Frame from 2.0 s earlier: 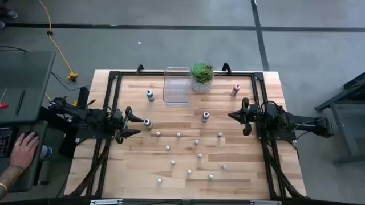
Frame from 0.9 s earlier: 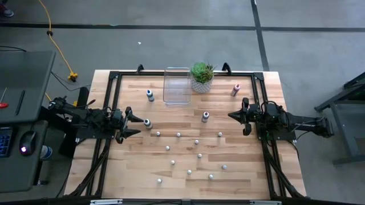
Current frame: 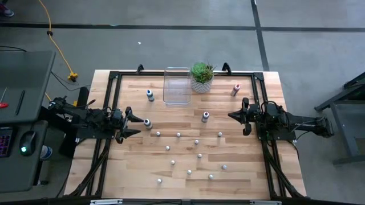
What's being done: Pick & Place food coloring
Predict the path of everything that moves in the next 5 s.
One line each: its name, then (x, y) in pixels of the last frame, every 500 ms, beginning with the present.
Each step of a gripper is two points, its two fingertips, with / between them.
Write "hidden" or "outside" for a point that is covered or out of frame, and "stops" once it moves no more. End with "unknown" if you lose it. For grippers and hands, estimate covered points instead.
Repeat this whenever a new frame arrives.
robot's right gripper: (227, 115)/(227, 115) (227, 115)/(227, 115) (227, 115)/(227, 115) (227, 115)/(227, 115) (227, 115)/(227, 115) (228, 114)/(228, 114) (223, 117)/(223, 117) (221, 132)/(221, 132) (220, 158)/(220, 158) (201, 174)/(200, 174) (169, 180)/(169, 180)

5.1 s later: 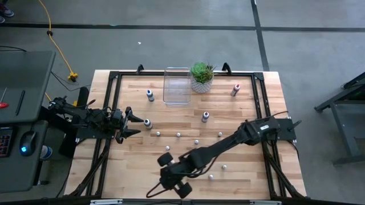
robot's right gripper: (166, 181)/(165, 181) (164, 181)/(163, 179) (162, 188)/(159, 181) (159, 184)/(157, 177) (160, 186)/(157, 179) (158, 184)/(156, 179) (159, 183)/(157, 180) (159, 182)/(158, 180) (159, 181)/(158, 179) (159, 169)/(159, 167) (165, 143)/(166, 141)

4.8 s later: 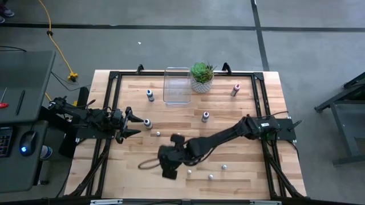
robot's right gripper: (164, 156)/(165, 154) (168, 116)/(169, 114) (173, 89)/(174, 87) (173, 93)/(173, 92) (172, 86)/(172, 84) (169, 90)/(170, 89) (169, 93)/(169, 91) (168, 95)/(169, 94) (167, 101)/(168, 99) (166, 101)/(167, 100) (166, 104)/(167, 103)

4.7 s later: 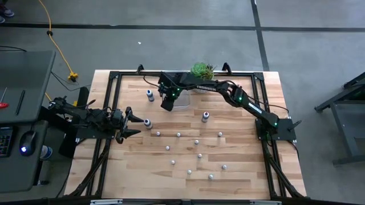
robot's right gripper: (166, 103)/(167, 101) (166, 105)/(167, 103) (166, 106)/(167, 105) (166, 107)/(167, 104) (166, 97)/(167, 92) (167, 111)/(167, 106) (165, 124)/(164, 119) (163, 131)/(163, 125) (161, 135)/(160, 128) (157, 136)/(157, 129) (157, 137)/(157, 130)

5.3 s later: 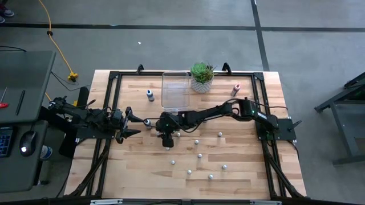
robot's right gripper: (157, 136)/(157, 131) (158, 135)/(157, 133) (158, 134)/(158, 133) (161, 119)/(161, 118) (169, 100)/(169, 99) (171, 94)/(172, 93) (170, 99)/(170, 98) (168, 100)/(169, 99) (167, 103)/(168, 102) stops

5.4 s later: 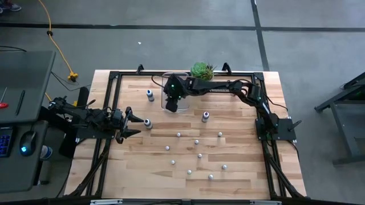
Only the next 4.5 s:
robot's right gripper: (166, 100)/(167, 96) (170, 103)/(170, 99) (176, 129)/(175, 124) (171, 150)/(171, 145) (169, 150)/(169, 144) stops

